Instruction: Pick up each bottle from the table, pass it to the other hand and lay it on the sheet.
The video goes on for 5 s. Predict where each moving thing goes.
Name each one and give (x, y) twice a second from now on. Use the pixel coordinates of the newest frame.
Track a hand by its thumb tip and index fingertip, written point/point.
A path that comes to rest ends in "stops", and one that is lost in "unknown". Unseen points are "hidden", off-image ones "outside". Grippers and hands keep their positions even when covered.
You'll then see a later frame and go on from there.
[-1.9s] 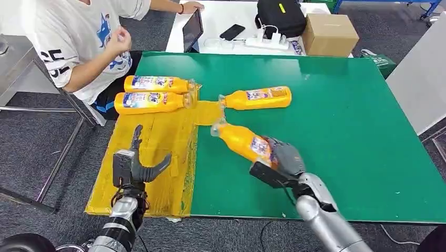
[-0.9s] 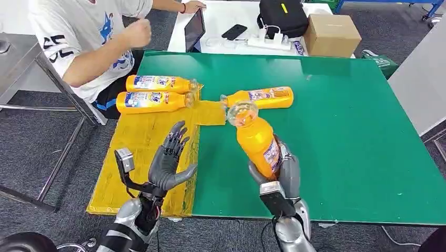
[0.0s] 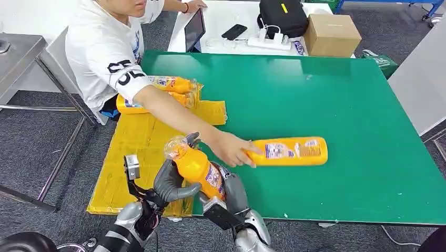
orange detergent bottle: (197, 171) (189, 173) (183, 174) (175, 174) (157, 156) (137, 135) (125, 115) (136, 116) (142, 132) (145, 142) (146, 144)
orange detergent bottle: (284, 152) (284, 168) (284, 177) stops
left robot hand: (200, 186)/(198, 133) (203, 189)/(201, 140) (201, 189)/(200, 145) (191, 185)/(189, 156) (175, 163)/(163, 140) (157, 138)/(134, 116) (143, 120)/(119, 96) (146, 129)/(143, 99) (154, 147)/(154, 117) (159, 158)/(160, 127) (162, 161)/(163, 128)
right robot hand: (200, 195)/(213, 163) (195, 198)/(205, 164) (191, 199)/(198, 163) (185, 199)/(188, 160) (196, 191)/(198, 149) (210, 180)/(214, 135) (235, 170)/(244, 118) (268, 162)/(295, 97) (270, 155)/(296, 88) (257, 153)/(282, 88) (239, 152)/(268, 94)
human hand on the left: (249, 153)/(262, 152) (249, 120)/(260, 123) (175, 33)/(182, 35) outside outside outside (127, 42)/(132, 51) (127, 41)/(132, 50) (125, 43)/(129, 53) (122, 41)/(126, 52) (119, 38)/(123, 48)

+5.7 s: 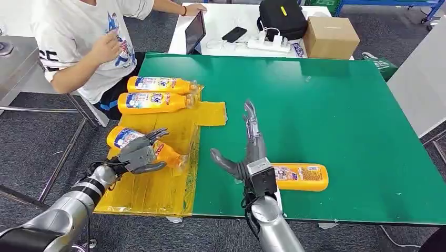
orange detergent bottle: (146, 148) (147, 149) (148, 124) (148, 118) stops
orange detergent bottle: (284, 177) (284, 177) (284, 177) (284, 177) (284, 176) (292, 168) (295, 163) stops
left robot hand: (165, 164)/(167, 129) (137, 121)/(106, 94) (129, 129)/(89, 104) (132, 134)/(92, 106) (137, 134)/(97, 104) (143, 134)/(106, 102) (150, 136)/(115, 103) (152, 136)/(118, 106) (153, 138)/(120, 108) (155, 139)/(121, 111) (156, 140)/(123, 111)
right robot hand: (213, 151)/(247, 102) (208, 158)/(232, 109) (244, 176)/(258, 138) (257, 180)/(267, 147) (262, 178)/(269, 143) (271, 177)/(276, 136) (278, 176)/(282, 137) (279, 176)/(283, 138) (283, 178)/(286, 139) (289, 180)/(291, 140) (293, 183)/(296, 145)
human hand on the left: (115, 32)/(120, 42) (120, 103)/(122, 112) (118, 107)/(119, 131) (118, 101)/(117, 116) (123, 93)/(121, 102) (127, 89)/(123, 97) stops

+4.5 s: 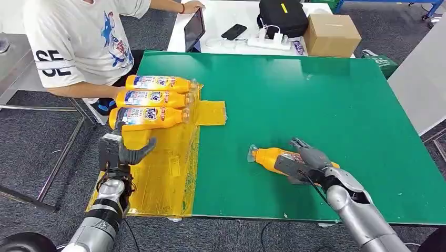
orange detergent bottle: (296, 164) (296, 165) (296, 166) (300, 170) (297, 131) (295, 111) (264, 126) (209, 157) (200, 162) (188, 171) (178, 170)
left robot hand: (155, 139)/(121, 111) (156, 140)/(123, 111) (157, 142)/(126, 110) (159, 144)/(129, 113) (167, 146)/(138, 116) (181, 146)/(157, 113) (190, 160)/(180, 116) (197, 180)/(191, 139) (198, 183)/(197, 136) (197, 184)/(197, 137) (190, 178)/(188, 134)
right robot hand: (289, 180)/(291, 140) (293, 183)/(296, 145) (302, 190)/(307, 153) (305, 191)/(313, 161) (297, 157)/(318, 127) (289, 139)/(318, 110) (262, 152)/(285, 123) (218, 183)/(228, 149) (209, 188)/(219, 155) (196, 197)/(206, 164) (188, 196)/(196, 163)
human hand on the left: (127, 89)/(123, 97) (127, 89)/(123, 97) (127, 89)/(123, 97) (127, 89)/(123, 97) (127, 86)/(124, 96) (132, 51)/(134, 59) (161, 34)/(169, 38) (176, 38)/(187, 41) (175, 37)/(184, 42) (178, 36)/(189, 38) (178, 33)/(190, 35)

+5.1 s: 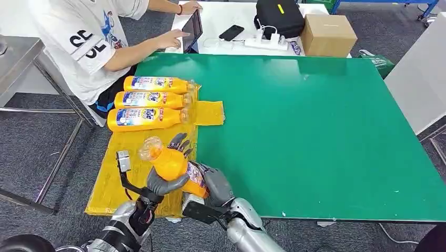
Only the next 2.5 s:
orange detergent bottle: (176, 169) (179, 168) (174, 161) (142, 132) (133, 121) (137, 147)
left robot hand: (188, 176)/(185, 134) (190, 175)/(188, 141) (187, 166)/(178, 141) (161, 133)/(130, 115) (149, 131)/(132, 105) (153, 164)/(152, 135)
right robot hand: (186, 196)/(194, 163) (185, 198)/(196, 159) (190, 194)/(203, 152) (220, 173)/(228, 134) (255, 165)/(268, 111) (279, 163)/(292, 107)
human hand on the left: (178, 33)/(190, 34) (161, 35)/(170, 38) (145, 36)/(150, 41) (133, 35)/(137, 41) (128, 36)/(132, 43) (128, 38)/(132, 45)

